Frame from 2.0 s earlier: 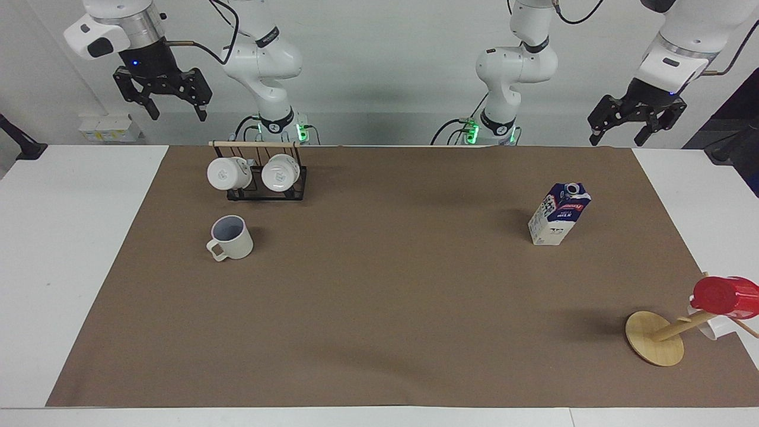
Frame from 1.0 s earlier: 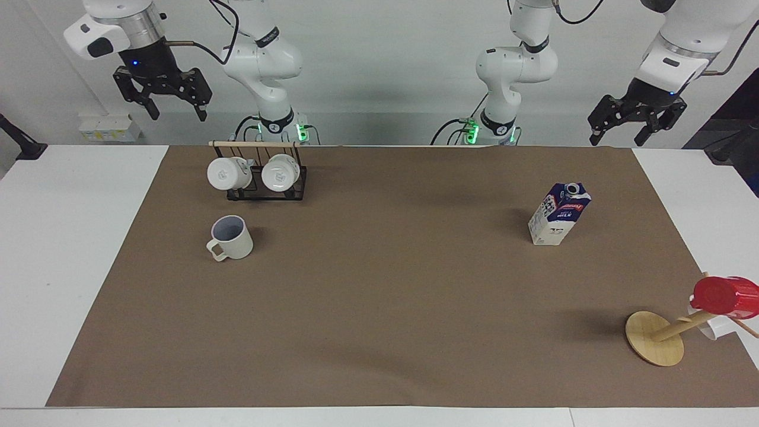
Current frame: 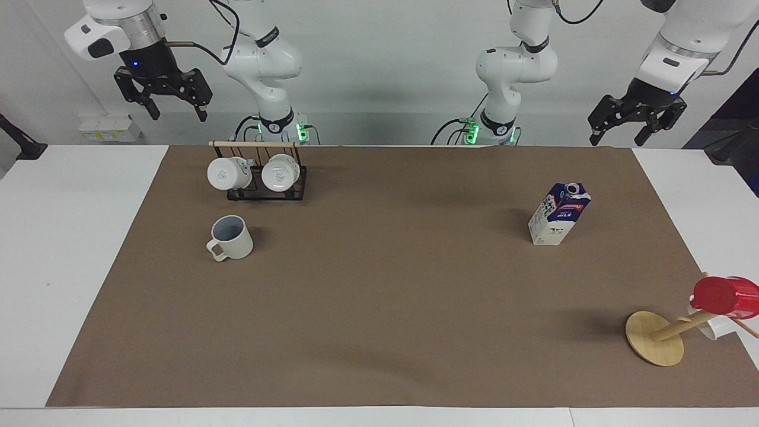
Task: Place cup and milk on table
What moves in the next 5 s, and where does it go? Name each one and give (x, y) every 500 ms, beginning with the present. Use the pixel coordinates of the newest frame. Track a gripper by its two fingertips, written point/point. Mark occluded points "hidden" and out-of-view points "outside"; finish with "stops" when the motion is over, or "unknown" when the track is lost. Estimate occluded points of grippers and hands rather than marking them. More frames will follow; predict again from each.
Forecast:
white mug: (231, 237) (231, 237) (231, 237) (231, 237) (231, 237) (231, 237) (231, 237) (231, 237) (229, 242) (241, 244) (299, 236)
robot's left gripper: (595, 142)/(637, 142) (596, 142)/(638, 142) (596, 142)/(638, 142) (596, 142)/(638, 142) (587, 146)/(628, 146) (571, 164)/(608, 164) (561, 181)/(596, 180) (551, 190)/(584, 190) (553, 193)/(579, 192) (559, 194)/(575, 194) (567, 194)/(583, 193)
robot's right gripper: (158, 117)/(202, 119) (165, 137)/(208, 139) (186, 175)/(226, 177) (206, 218)/(241, 221) (222, 233)/(255, 236) (227, 241)/(260, 245) (230, 244)/(259, 247) (233, 243)/(256, 245) (243, 246)/(244, 246) (251, 247)/(253, 248) (310, 239)/(312, 240)

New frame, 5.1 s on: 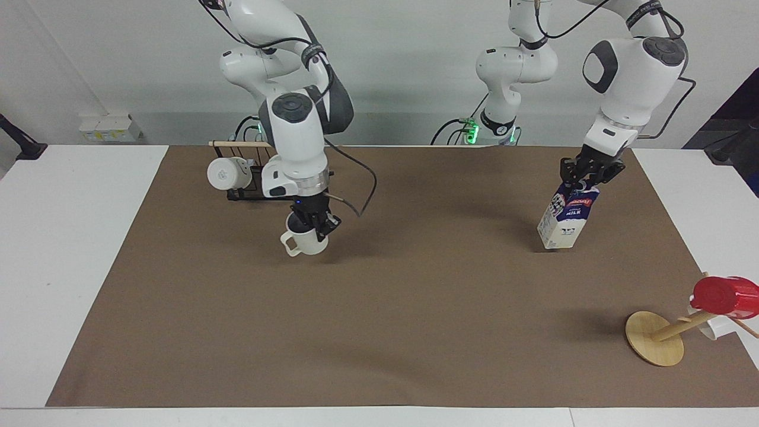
white mug: (306, 235) (355, 234) (371, 231) (377, 230) stops
blue and white milk carton: (568, 215) (576, 211) (573, 210) (572, 210) (571, 210) (570, 210) (559, 209) (520, 203) (468, 203) (438, 214) (423, 216)
robot's left gripper: (567, 193)/(583, 193) (577, 189)/(594, 188) (574, 185)/(592, 185) (573, 185)/(590, 184) (572, 185)/(589, 184) (571, 185)/(589, 184) (566, 184)/(584, 183) (519, 179)/(537, 178) (462, 179)/(479, 178) (429, 196)/(445, 195) (415, 199)/(432, 197)
robot's right gripper: (317, 239)/(319, 240) (367, 240)/(369, 241) (383, 239)/(385, 239) (390, 237)/(391, 238) (391, 238)/(392, 239) (389, 238)/(396, 242) (380, 230)/(405, 243) (333, 203)/(365, 214) (261, 187)/(297, 192) (193, 181)/(233, 182) (164, 161)/(205, 162)

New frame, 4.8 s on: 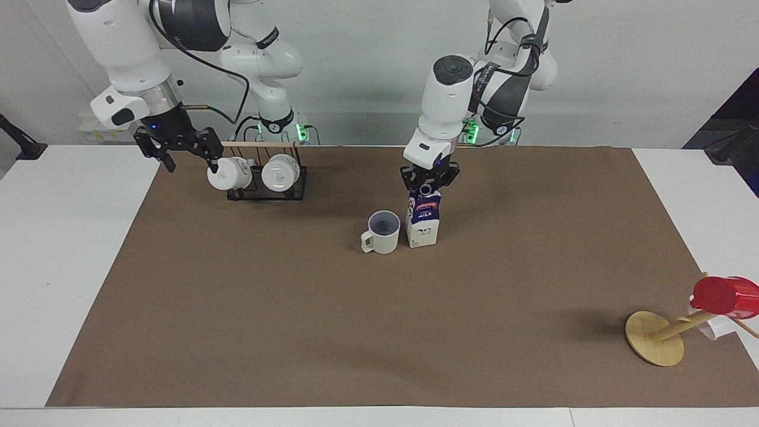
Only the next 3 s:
robot's left gripper: (415, 198)/(431, 196) (410, 198)/(439, 195) (430, 187)/(464, 184) (503, 149)/(542, 149) (558, 131)/(598, 133) (569, 130)/(610, 131) (575, 134)/(617, 135)
robot's right gripper: (176, 172)/(216, 173) (143, 148)/(187, 149) (143, 132)/(188, 132) (152, 131)/(197, 131) stops

